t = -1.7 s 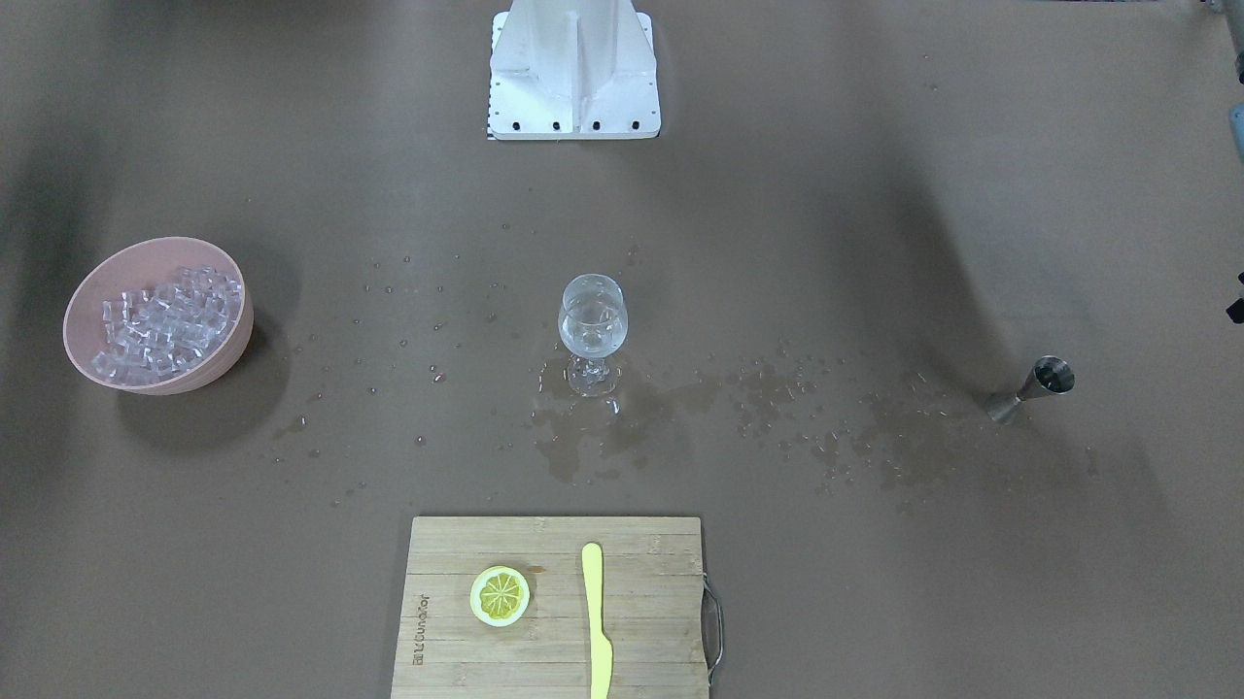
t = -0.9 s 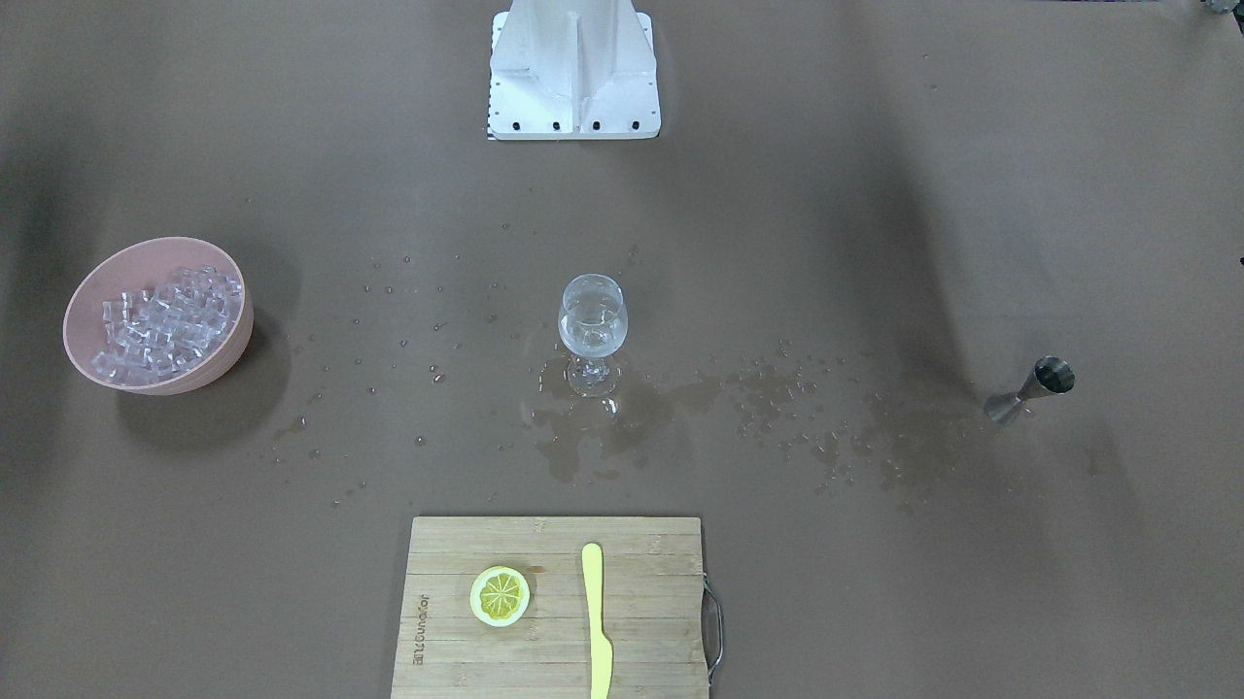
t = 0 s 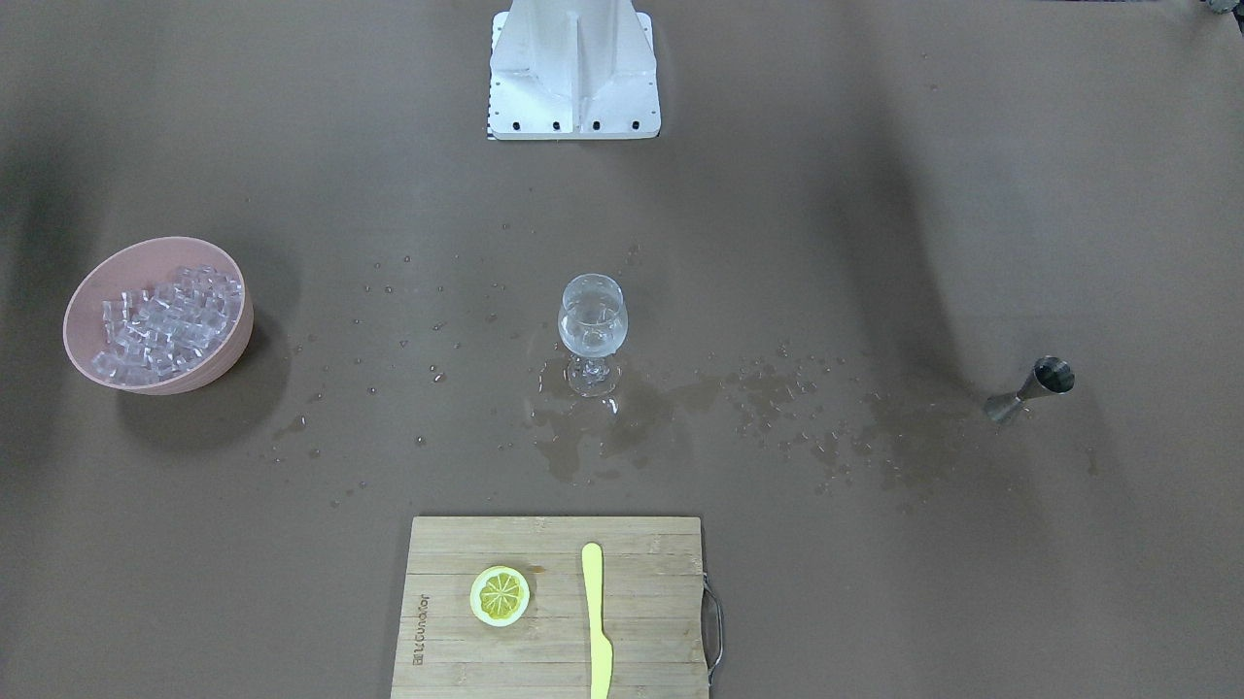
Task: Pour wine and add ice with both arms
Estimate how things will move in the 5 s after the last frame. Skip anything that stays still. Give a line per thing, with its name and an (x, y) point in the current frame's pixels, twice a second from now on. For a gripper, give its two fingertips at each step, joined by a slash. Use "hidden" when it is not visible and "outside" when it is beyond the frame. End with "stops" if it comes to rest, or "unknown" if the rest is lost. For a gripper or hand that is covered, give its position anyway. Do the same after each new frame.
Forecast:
steel jigger: (1030, 390) (1030, 390) (1030, 390) (1030, 390) (1030, 390) (1030, 390) (1030, 390) (1032, 391) (1038, 392) (1043, 394) (1007, 377)
robot's left gripper: outside outside (1239, 317)/(1164, 292) (1142, 356)/(1075, 334) (1108, 374)/(1040, 351) (1074, 385)/(1008, 362) (1054, 407)/(986, 385) (1081, 421)/(1010, 404) (1078, 423)/(1011, 409) (1058, 425)/(1020, 417) (1040, 420)/(1018, 414)

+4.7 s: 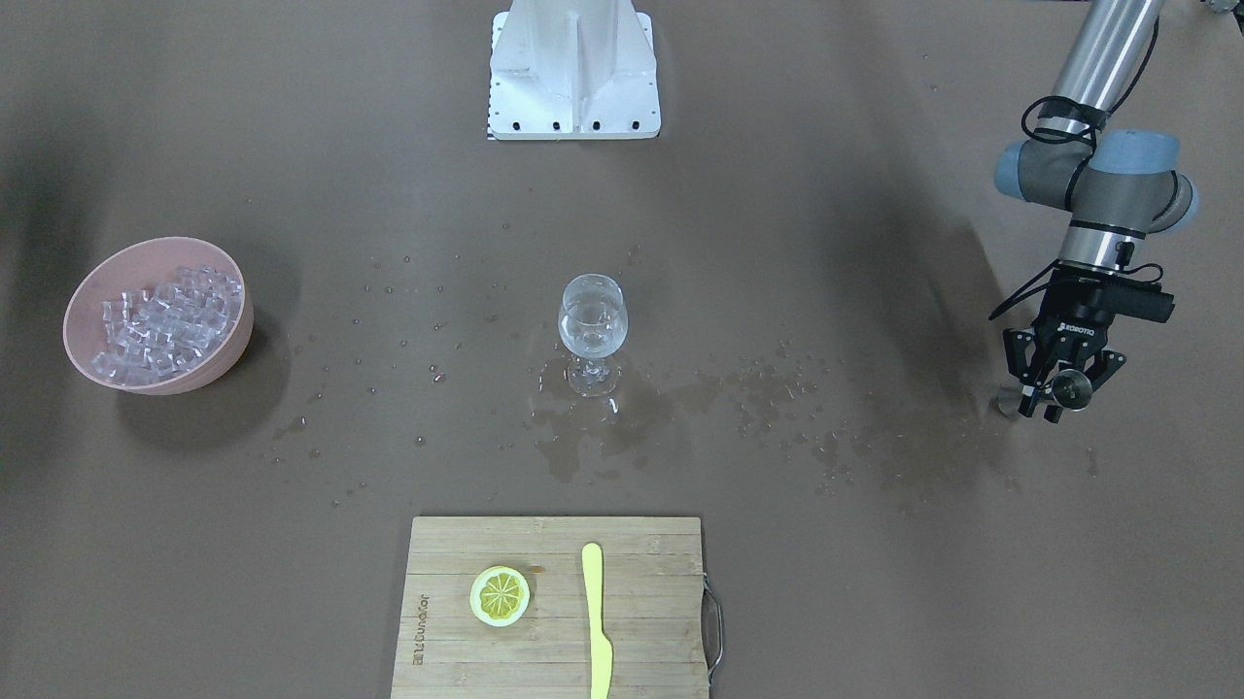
steel jigger: (1046, 394) (973, 362) (901, 331) (828, 302) (752, 296) (677, 290) (660, 290) (655, 291) (659, 291) (662, 290) (686, 298)
robot's left gripper: (1047, 424)/(1025, 419) (1028, 414)/(1005, 407) (971, 394)/(946, 384) (808, 346)/(783, 338) (679, 317)/(657, 311) (665, 315)/(649, 312) (652, 313)/(641, 311) (654, 317)/(649, 314) (657, 319)/(657, 316) stops

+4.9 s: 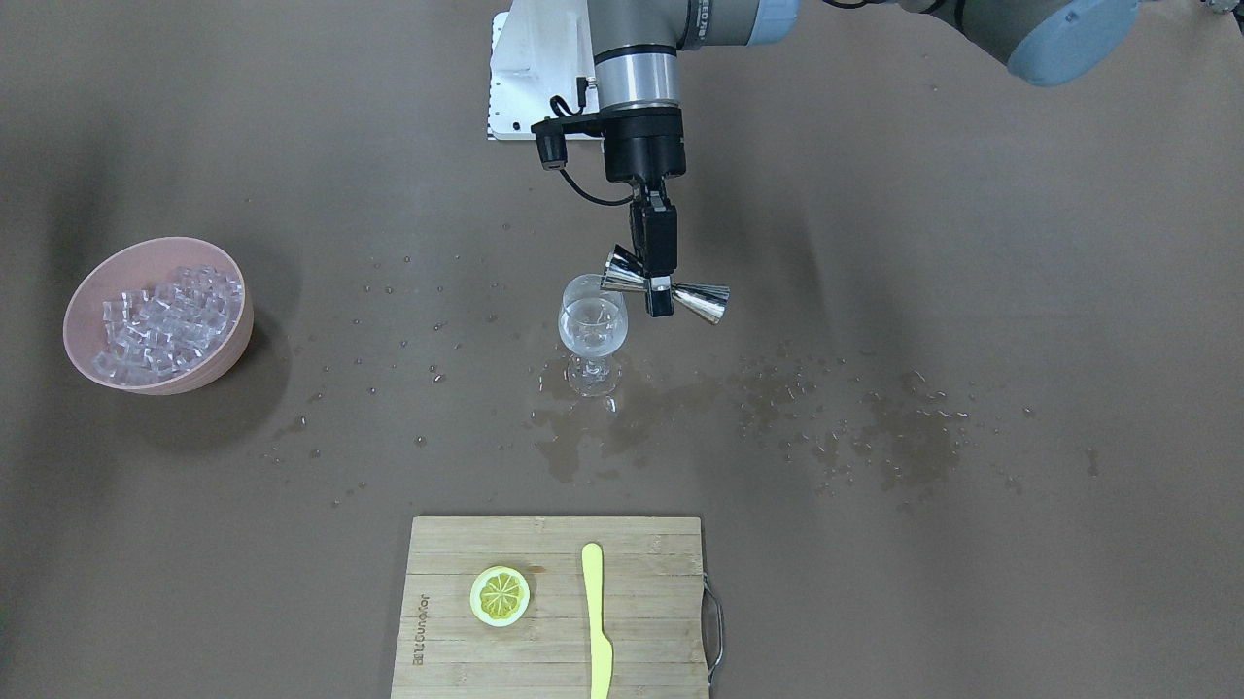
steel jigger: (665, 289) (751, 323) (838, 357) (921, 388) (977, 403) (1033, 418) (1077, 429) (1087, 427) (1081, 431) (1069, 434) (1063, 435)
robot's left gripper: (661, 314)/(658, 311) (721, 336)/(702, 334) (875, 404)/(848, 399) (979, 440)/(951, 435) (1052, 470)/(1025, 465) (1068, 468)/(1043, 463) (1082, 461)/(1058, 455) (1092, 459)/(1068, 454) (1090, 459)/(1063, 454) (1098, 458)/(1051, 448) (1112, 442)/(1038, 422)

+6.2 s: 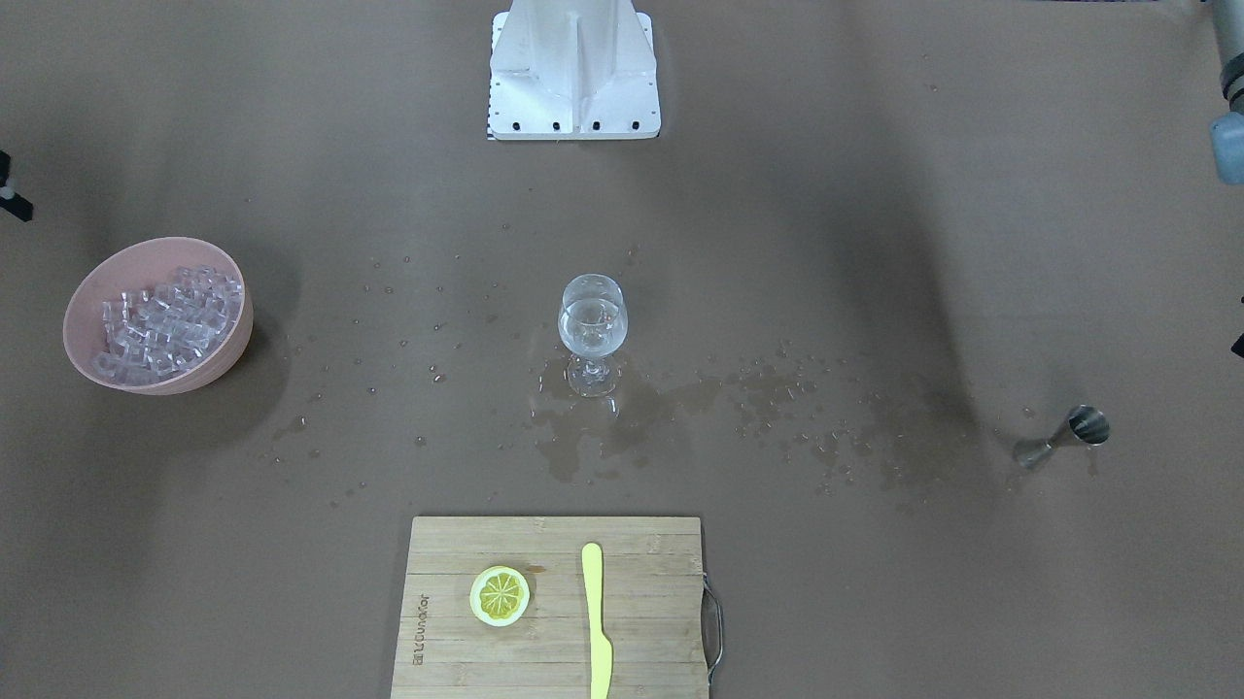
robot's right gripper: (31, 217)/outside (160, 279)/(81, 290) (175, 314)/(105, 320) (187, 338)/(127, 343) (171, 334)/(167, 335) (166, 332)/(153, 334) (169, 326)/(112, 332) (189, 320)/(133, 326) (191, 320)/(142, 325) (175, 322)/(157, 324) (170, 321)/(170, 321)

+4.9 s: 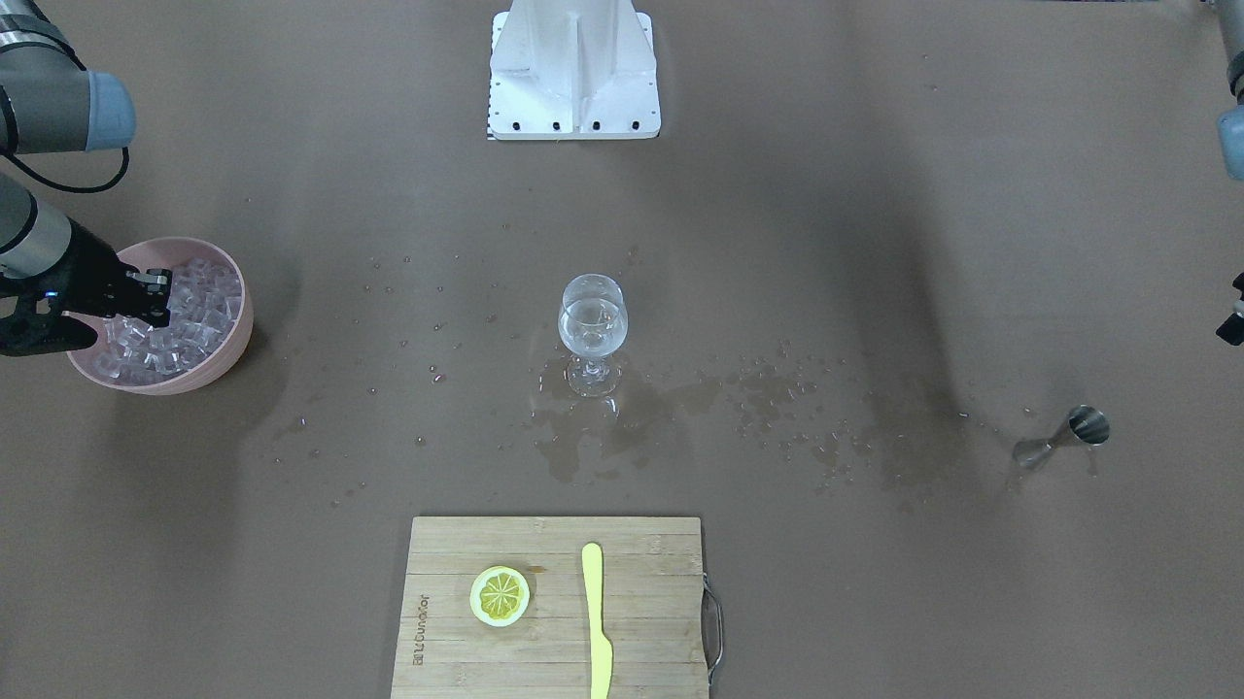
clear ice cube: (177, 305) (177, 305) (177, 305) (177, 305) (177, 305) (178, 304) (181, 303) (184, 301) (305, 298) (451, 294) (596, 289)
robot's right gripper: (168, 322)/(168, 322) (170, 315)/(166, 316) (181, 302)/(121, 309) (194, 296)/(121, 304) (205, 298)/(138, 306) (205, 302)/(151, 309) (190, 305)/(163, 309) (192, 303)/(170, 307) (346, 272)/(323, 274) (558, 281)/(533, 281) (622, 301)/(597, 300)

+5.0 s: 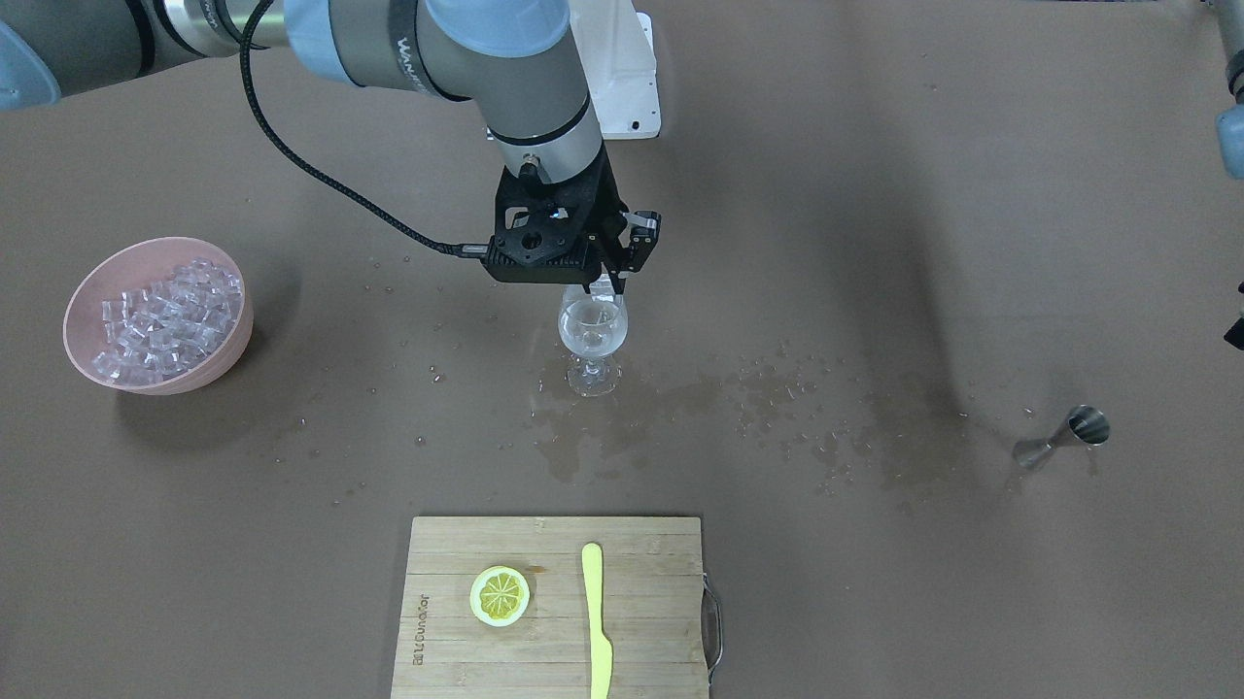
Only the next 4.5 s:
clear ice cube: (603, 289) (599, 301) (596, 312) (593, 322) stops
robot's left gripper: outside/(1238, 348) outside/(1241, 352) outside outside/(1231, 337) outside outside outside outside outside outside
robot's right gripper: (622, 301)/(597, 300) (616, 304)/(556, 302) (374, 276)/(287, 284) (95, 265)/outside outside outside stops

